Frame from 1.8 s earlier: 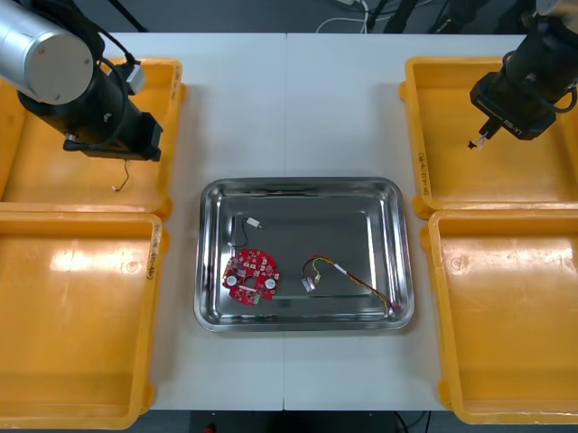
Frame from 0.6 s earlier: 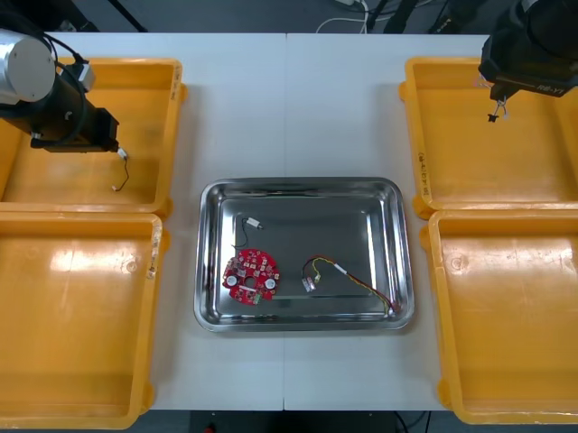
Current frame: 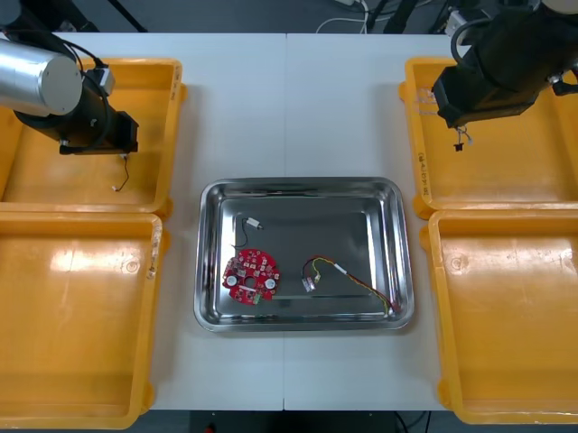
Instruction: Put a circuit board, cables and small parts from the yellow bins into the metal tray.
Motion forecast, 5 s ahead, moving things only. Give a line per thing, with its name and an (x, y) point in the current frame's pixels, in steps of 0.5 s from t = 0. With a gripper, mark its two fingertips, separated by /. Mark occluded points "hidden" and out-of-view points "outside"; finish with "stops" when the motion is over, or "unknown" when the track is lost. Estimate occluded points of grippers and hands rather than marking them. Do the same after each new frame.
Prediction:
blue and white twisted cable: (447, 113) (415, 144) (388, 165) (366, 183) (345, 200) (331, 213) stops
short black wire with white connectors: (122, 170) (122, 170) (111, 165) (110, 168) (111, 172) (108, 167) (109, 162) (124, 152) (128, 152) (133, 152) (158, 160)
robot's left gripper: (134, 148)/(109, 149) (135, 155)/(109, 156) (130, 157)/(118, 157) (129, 158)/(123, 158) (129, 165)/(123, 165) (128, 159)/(122, 159) (131, 156)/(125, 155) (146, 147)/(140, 146) (154, 141)/(148, 140) (155, 143)/(148, 142) (180, 141)/(173, 141)
robot's right gripper: (450, 125)/(450, 124) (427, 155)/(428, 154) (403, 176)/(403, 176) (379, 183)/(379, 183) (361, 193)/(361, 193) (347, 208)/(348, 208) (344, 216)/(344, 211) (343, 227)/(345, 201) (373, 226)/(376, 199) (412, 193)/(429, 170) (487, 169)/(517, 156)

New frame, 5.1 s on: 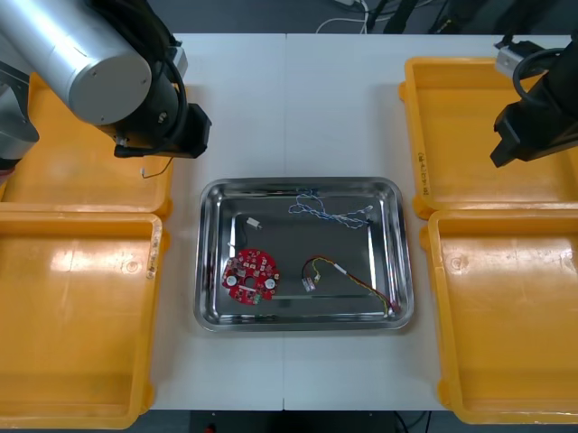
short black wire with white connectors: (163, 162) (193, 192) hidden hidden hidden hidden hidden (237, 214) stops
robot's left gripper: (186, 148)/(179, 147) (217, 178)/(210, 177) (240, 199)/(233, 199) (252, 208)/(246, 208) (252, 209)/(246, 209) (263, 206)/(235, 207) (261, 207)/(233, 208) (231, 196)/(201, 201) (175, 178)/(143, 180) (125, 168)/(91, 172) (79, 186)/(44, 186)
robot's right gripper: (494, 163)/(526, 153) (518, 163)/(551, 162) (519, 180)/(551, 180) (523, 205)/(555, 207) (545, 208)/outside (554, 212)/outside (564, 211)/outside (558, 210)/outside (560, 211)/outside (545, 221)/outside (545, 231)/outside

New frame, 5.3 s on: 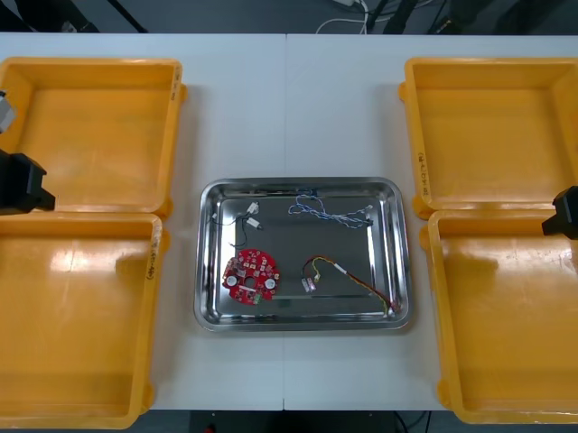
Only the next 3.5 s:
robot's left gripper: (53, 206)/(17, 209) (25, 228)/outside (15, 225)/outside (22, 235)/outside stops

